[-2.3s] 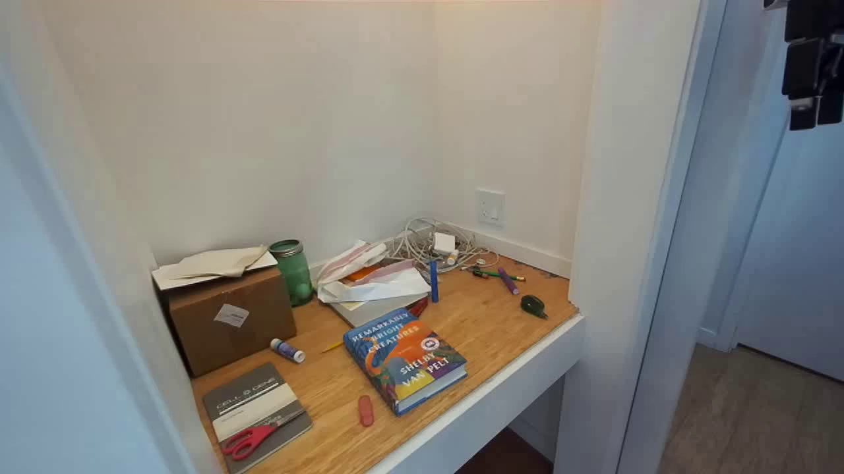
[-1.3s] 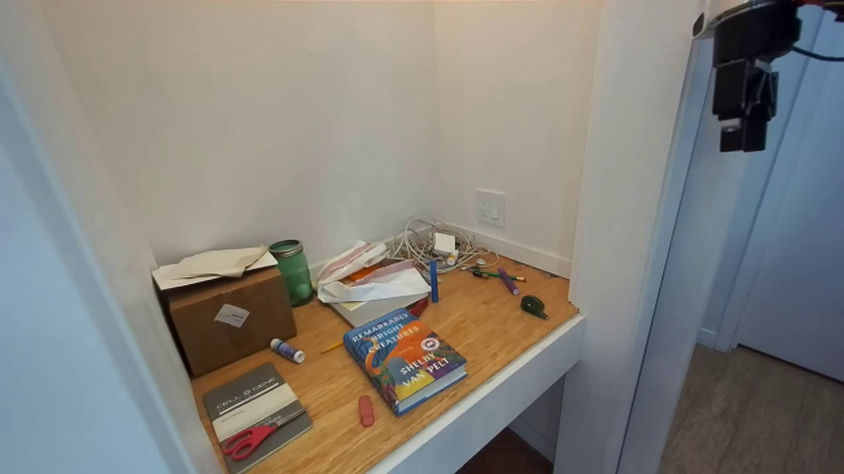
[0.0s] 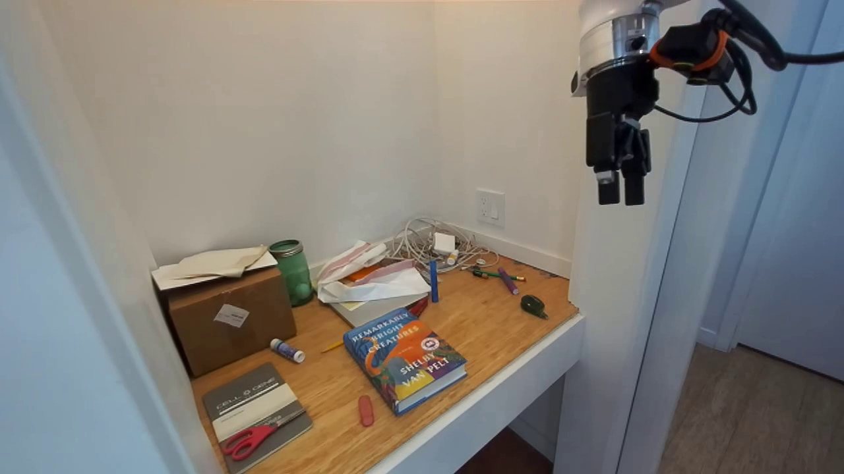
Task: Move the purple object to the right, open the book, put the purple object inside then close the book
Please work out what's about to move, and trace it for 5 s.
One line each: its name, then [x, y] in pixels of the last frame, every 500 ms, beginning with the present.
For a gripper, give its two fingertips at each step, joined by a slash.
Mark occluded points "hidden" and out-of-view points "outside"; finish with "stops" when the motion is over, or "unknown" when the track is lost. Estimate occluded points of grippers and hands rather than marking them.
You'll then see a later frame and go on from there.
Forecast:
gripper: [637, 203]/[612, 203] [501, 257]/[480, 266] [477, 276]/[459, 290] [430, 306]/[408, 327] [394, 342]/[366, 370] [392, 361]/[362, 392] [368, 389]/[334, 424] [370, 401]/[340, 436] [373, 395]/[340, 427] stops

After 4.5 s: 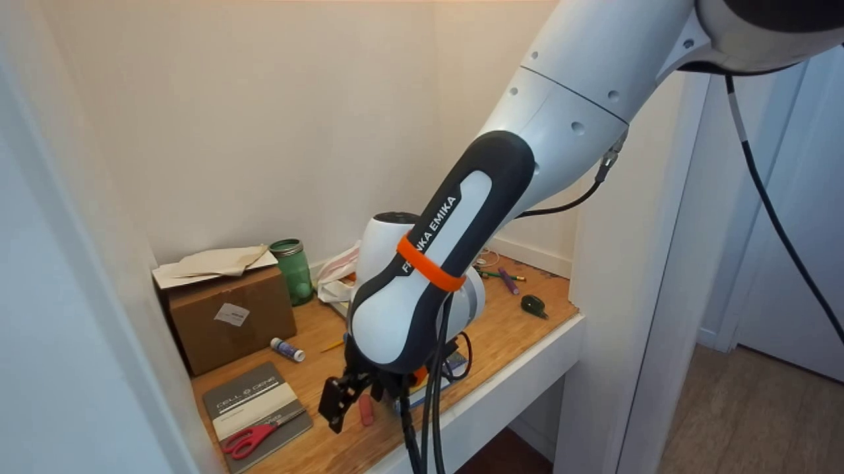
small purple-pink oblong object: [367, 411] [364, 412] [360, 413] [360, 413] [360, 413] [356, 407] [369, 347] [394, 323] [425, 305] [468, 304] [473, 327]
gripper: [374, 398]/[336, 426] [372, 400]/[341, 421] [364, 405]/[350, 414] [375, 400]/[340, 422] [370, 406]/[346, 421] [358, 402]/[349, 408] [359, 347]/[349, 352] [409, 306]/[401, 310] [421, 303]/[413, 308] [470, 299]/[463, 303] [475, 326]/[469, 330]

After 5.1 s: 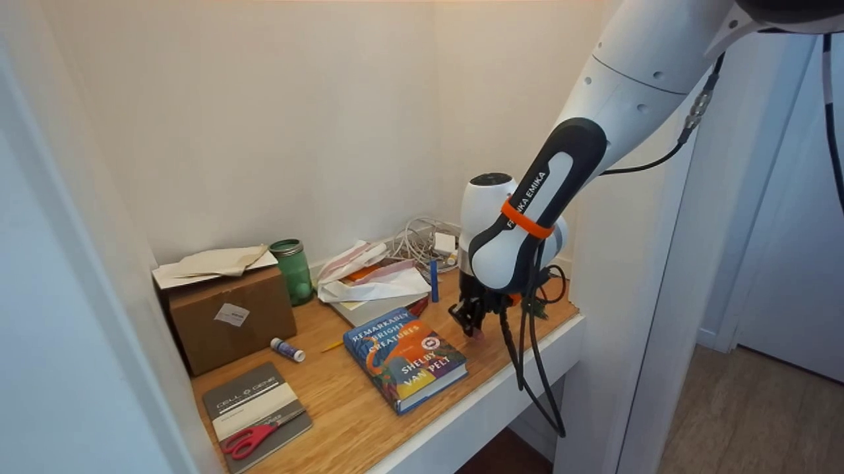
colorful hardcover book: [405, 361] [405, 361] [405, 361] [405, 361] [405, 361] [402, 361] [397, 358] [394, 356] [390, 358] [389, 359] [384, 361]
gripper: [475, 328]/[468, 332] [474, 321]/[454, 332] [468, 317]/[436, 324] [462, 333]/[428, 333] [456, 350]/[422, 347] [446, 346]/[412, 342] [438, 335]/[404, 330] [409, 326]/[373, 320] [368, 329]/[331, 319] [353, 339]/[316, 328] [346, 363]/[309, 350]

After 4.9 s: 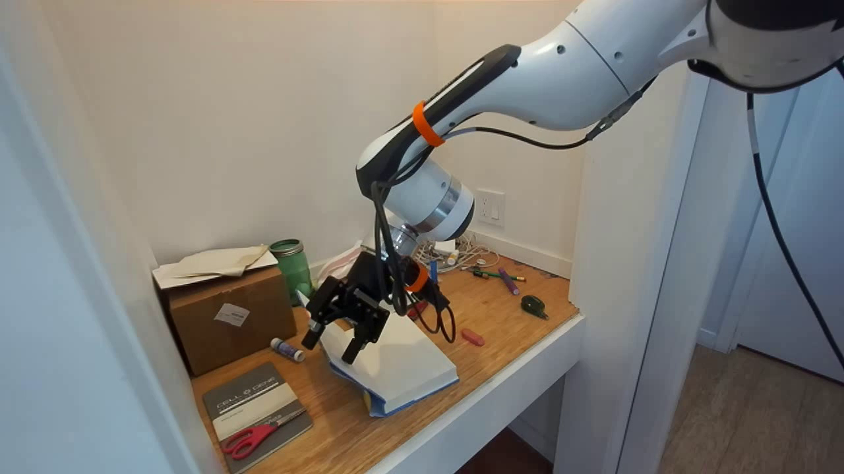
colorful hardcover book: [384, 361] [385, 361] [380, 361] [375, 361] [368, 361] [361, 367] stops
gripper: [348, 361]/[310, 348] [343, 347]/[308, 332] [348, 314]/[315, 298] [335, 334]/[301, 319] [330, 369]/[296, 357] [330, 392]/[297, 383] [330, 370]/[299, 364] [355, 324]/[328, 327] [416, 294]/[395, 308] [471, 288]/[448, 305] [487, 310]/[463, 328]

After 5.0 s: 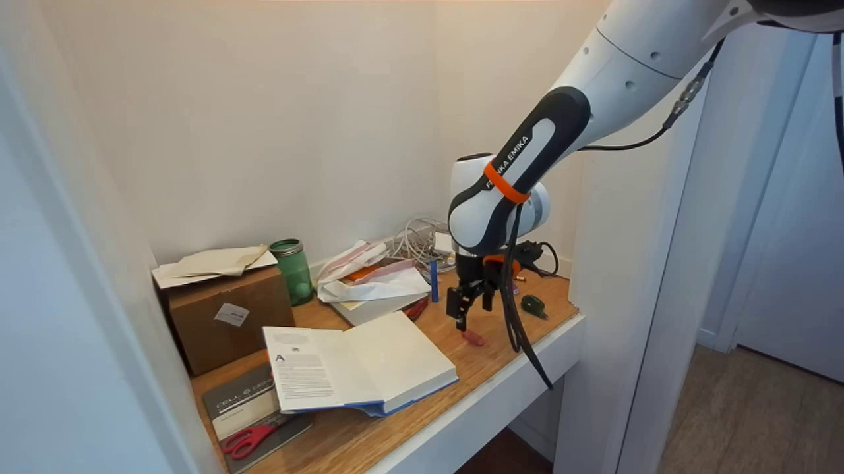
small purple-pink oblong object: [472, 337] [472, 337] [472, 337] [454, 330] [433, 321] [415, 350] [413, 358] stops
gripper: [487, 310]/[463, 328] [485, 318]/[461, 336] [481, 330]/[463, 343] [471, 333]/[466, 337] [438, 316]/[432, 320] [412, 344]/[406, 349] [408, 320]/[389, 335] [360, 295]/[327, 316] [352, 299]/[319, 322] [306, 331]/[269, 362] [298, 352]/[263, 390]

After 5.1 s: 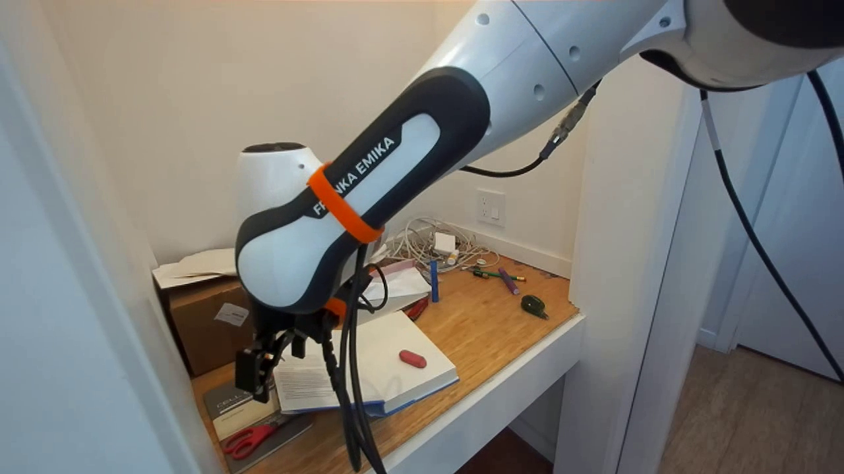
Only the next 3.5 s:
colorful hardcover book: [359, 366] [359, 366] [362, 364] [374, 360] [388, 358] [395, 356] stops
gripper: [297, 355]/[263, 395] [298, 359]/[266, 402] [307, 355]/[279, 399] [324, 334]/[300, 376] [360, 288]/[339, 325] [402, 295]/[382, 330] [413, 272]/[390, 305] [407, 254]/[377, 286]

